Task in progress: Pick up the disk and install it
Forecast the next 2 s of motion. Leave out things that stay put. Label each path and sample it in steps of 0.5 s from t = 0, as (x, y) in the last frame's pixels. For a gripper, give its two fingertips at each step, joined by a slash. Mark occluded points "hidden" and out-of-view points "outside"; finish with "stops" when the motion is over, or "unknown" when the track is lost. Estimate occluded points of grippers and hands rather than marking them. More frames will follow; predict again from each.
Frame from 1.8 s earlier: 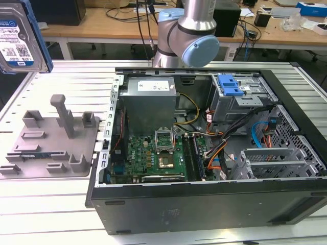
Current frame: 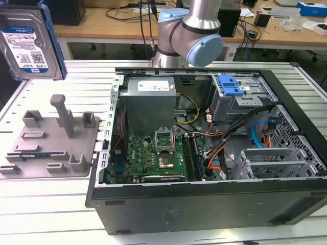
hard disk in blue caddy: (28, 43) (40, 45) (50, 48) (61, 50) (77, 53)
gripper: (4, 26)/outside (21, 29)/(16, 35) (34, 30)/(29, 36) (47, 32)/(43, 38) (61, 34)/(57, 41)

